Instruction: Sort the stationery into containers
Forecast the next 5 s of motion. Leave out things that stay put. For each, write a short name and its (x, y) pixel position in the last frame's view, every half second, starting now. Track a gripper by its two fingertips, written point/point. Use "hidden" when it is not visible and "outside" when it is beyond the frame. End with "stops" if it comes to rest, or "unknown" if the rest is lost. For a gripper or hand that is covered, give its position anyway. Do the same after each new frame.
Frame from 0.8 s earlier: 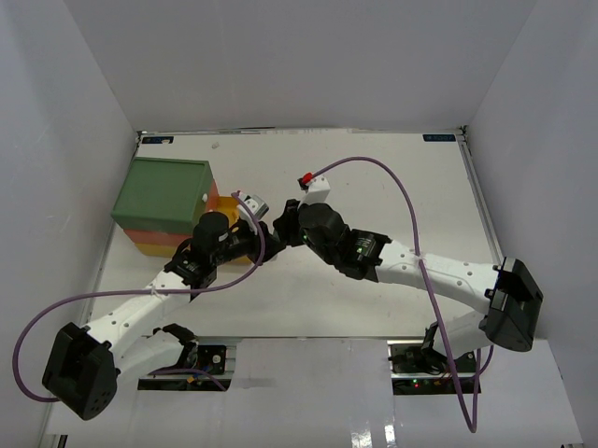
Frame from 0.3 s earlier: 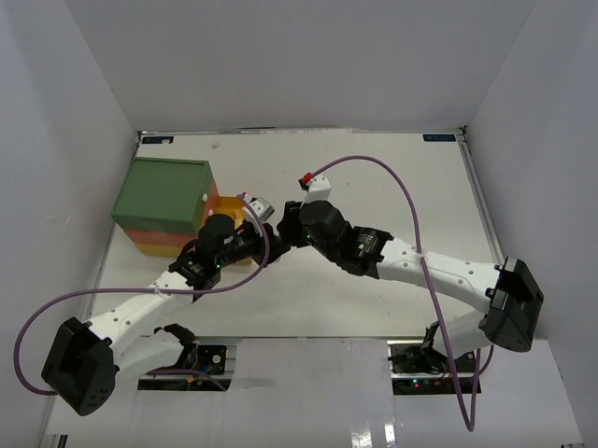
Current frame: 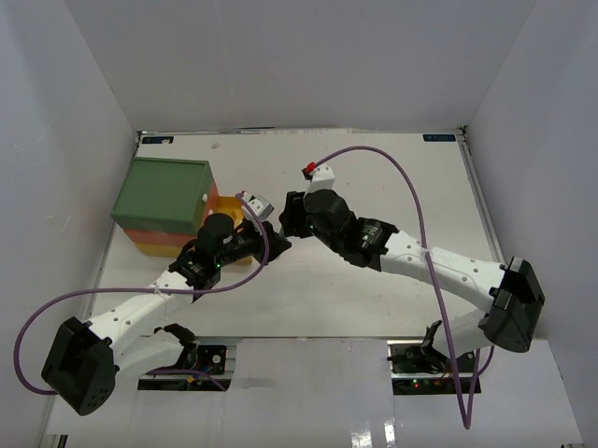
green highlighter: (282, 232) (284, 230) hidden hidden hidden (250, 222) (250, 222) hidden hidden hidden hidden
yellow drawer: (229, 230) (229, 230) (229, 230) (229, 230) (229, 230) (229, 230) (229, 230) (209, 230) (190, 228) stops
robot's left gripper: (289, 240)/(292, 243) (287, 240)/(290, 242) (248, 211)/(252, 212) (230, 217)/(249, 219) (234, 166)/(264, 167) (149, 151)/(180, 140) (154, 175)/(183, 163) (168, 170)/(195, 162) (176, 167)/(202, 160) (180, 167)/(205, 160) (162, 144)/(191, 138)
robot's right gripper: (281, 216)/(298, 213) (289, 187)/(316, 184) (341, 207)/(374, 205) (349, 231)/(380, 226) (329, 244)/(355, 231) (284, 225)/(298, 203) (258, 231)/(265, 208) (233, 236)/(238, 211) (208, 222)/(212, 199) (234, 223)/(244, 197) (323, 173)/(354, 150)

